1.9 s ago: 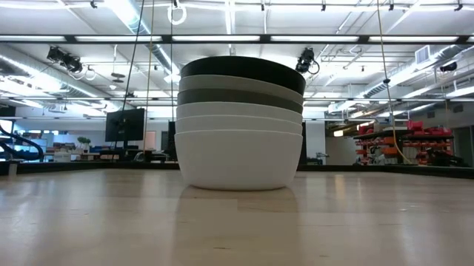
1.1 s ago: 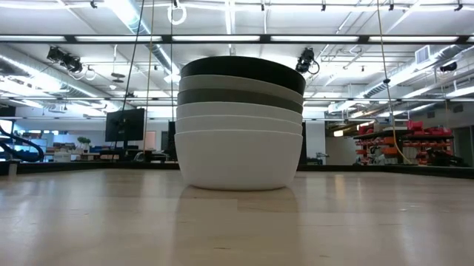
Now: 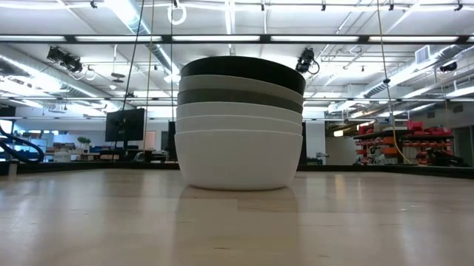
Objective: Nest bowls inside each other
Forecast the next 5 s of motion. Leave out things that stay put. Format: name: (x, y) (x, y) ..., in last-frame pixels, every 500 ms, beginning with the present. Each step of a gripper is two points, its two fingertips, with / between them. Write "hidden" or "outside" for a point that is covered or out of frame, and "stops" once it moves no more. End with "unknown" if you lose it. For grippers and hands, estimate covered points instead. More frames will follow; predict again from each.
robot's left gripper: outside outside outside outside outside outside outside outside outside outside (61, 22)/(43, 7)

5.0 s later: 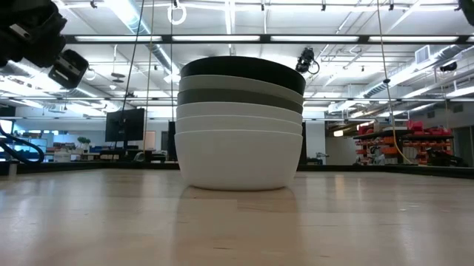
robot's left gripper: (61, 22)/(43, 7) (60, 32)/(42, 18) stops
robot's right gripper: outside outside outside outside outside (443, 22)/(440, 24) (385, 53)/(383, 54) (372, 62)/(371, 62) stops

